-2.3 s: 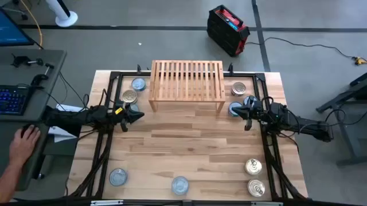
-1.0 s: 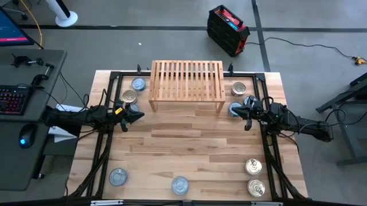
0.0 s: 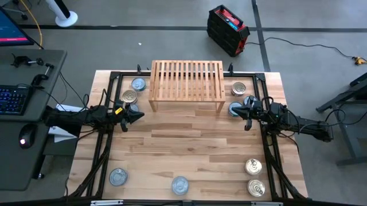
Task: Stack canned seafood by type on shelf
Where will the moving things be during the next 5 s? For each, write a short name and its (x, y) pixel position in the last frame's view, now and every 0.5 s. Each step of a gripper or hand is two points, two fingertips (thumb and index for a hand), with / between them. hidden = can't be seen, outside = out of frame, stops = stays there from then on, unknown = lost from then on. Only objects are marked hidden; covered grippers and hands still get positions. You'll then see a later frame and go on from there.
silver-top can with blue label: (253, 167) (253, 167) (253, 167) (253, 167) (253, 167) (253, 167) (253, 167) (252, 167) (221, 157) (201, 151) (192, 147)
robot's left gripper: (144, 115)/(144, 115) (144, 115)/(144, 115) (144, 115)/(144, 115) (144, 115)/(144, 115) (144, 114)/(144, 114) (142, 111)/(142, 111) (167, 133)/(167, 133) (179, 137)/(179, 137) (178, 136)/(178, 136) (177, 142)/(177, 142) (182, 146)/(182, 146)
robot's right gripper: (231, 109)/(231, 109) (231, 109)/(231, 109) (231, 109)/(231, 109) (247, 94)/(247, 94) (206, 124)/(206, 124) (210, 155)/(210, 155) (250, 169)/(250, 169) (253, 164)/(253, 164) (221, 153)/(221, 153) (196, 147)/(196, 147) (208, 149)/(208, 149)

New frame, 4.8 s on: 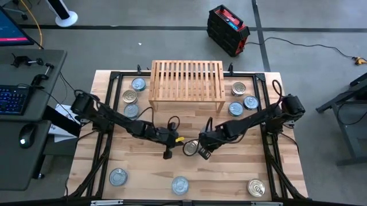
robot's left gripper: (183, 145)/(183, 145) (184, 146)/(184, 146) (184, 146)/(184, 146) (179, 142)/(179, 142) (181, 149)/(181, 149) (180, 149)/(180, 149) (182, 149)/(182, 149) (182, 147)/(182, 147) (171, 141)/(171, 141) (146, 131)/(146, 131) (143, 129)/(143, 129)
robot's right gripper: (206, 148)/(206, 148) (202, 148)/(202, 148) (199, 147)/(199, 147) (198, 146)/(198, 146) (196, 147)/(196, 147) (185, 146)/(185, 146) (182, 142)/(182, 142) (182, 140)/(182, 140) (191, 147)/(190, 141) (196, 146)/(188, 136) (197, 148)/(188, 140)

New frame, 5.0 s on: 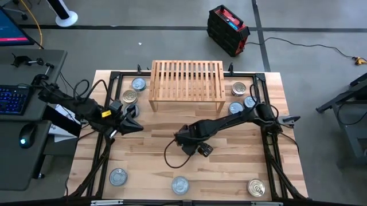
silver-top can with blue label: hidden hidden hidden (214, 83) (217, 71) (215, 68) (215, 67) hidden hidden hidden (215, 66)
robot's left gripper: (143, 129)/(143, 129) (146, 122)/(146, 122) (148, 113)/(148, 113) (149, 109)/(149, 109) (149, 105)/(149, 105) (149, 105)/(149, 105) (149, 105)/(149, 105) (149, 105)/(149, 105) (150, 107)/(150, 107) (150, 109)/(150, 109) (151, 110)/(151, 110)
robot's right gripper: (197, 148)/(188, 140) (191, 144)/(187, 139) (193, 115)/(192, 108) (231, 83)/(235, 77) (220, 68)/(222, 62) (219, 68)/(220, 62) (216, 73)/(218, 63) (216, 72)/(219, 62) (217, 87)/(222, 78) (233, 127)/(234, 126) (250, 181)/(250, 181)

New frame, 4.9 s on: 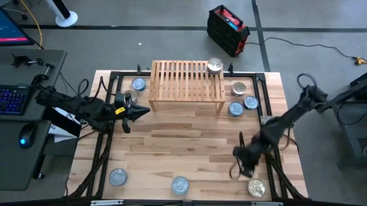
gold-top can with blue label: (256, 188) (251, 187) (247, 187) (198, 148) (196, 136) (196, 136) (190, 142) (185, 148) (183, 150) (184, 149) hidden
robot's left gripper: (150, 109)/(150, 109) (171, 136)/(171, 136) (173, 140)/(173, 140) (175, 141)/(175, 141) (188, 136)/(188, 136) (191, 135)/(191, 135) (188, 140)/(188, 140) (178, 135)/(178, 135) (167, 127)/(167, 127) (158, 126)/(158, 126) (150, 114)/(150, 114)
robot's right gripper: (245, 174)/(245, 174) (258, 188)/(258, 188) (244, 182)/(244, 182) (201, 148)/(201, 148) (207, 140)/(207, 140) (207, 136)/(207, 136) (195, 137)/(195, 137) (188, 139)/(188, 138) (182, 153)/(180, 141) (187, 154)/(184, 143) (186, 136)/(185, 129)

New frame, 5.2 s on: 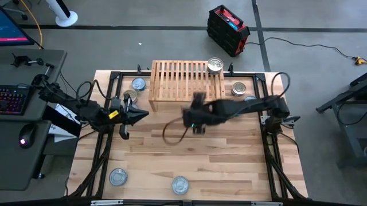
silver-top can with blue label: (215, 66) (215, 66) (215, 66) (215, 66) (215, 66) (215, 66) hidden (215, 66) (215, 67) (213, 70) (212, 74)
hand on the right: outside outside outside outside outside outside outside (248, 194)/(257, 187) (247, 194)/(255, 187) (246, 198)/(254, 192) (246, 201)/(254, 196)
robot's right gripper: (192, 111)/(193, 104) (219, 72)/(222, 66) (224, 85)/(227, 79) (220, 80)/(222, 74) (217, 82)/(220, 76) (216, 83)/(218, 76) (216, 58)/(220, 51) (221, 48)/(225, 42) (218, 54)/(221, 49) (217, 62)/(220, 56) (216, 57)/(219, 51)

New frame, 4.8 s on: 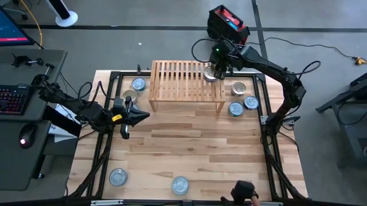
gold-top can with blue label: hidden hidden hidden hidden hidden hidden hidden (218, 68) (215, 100) (216, 82) (213, 74)
robot's right gripper: (218, 64)/(220, 58) (208, 60)/(211, 53) (196, 68)/(199, 62) (199, 67)/(202, 61) (216, 56)/(220, 50) (219, 62)/(222, 56) (218, 67)/(220, 61) (216, 70)/(218, 63) (221, 114)/(223, 106) (219, 82)/(221, 76) (214, 75)/(216, 68)

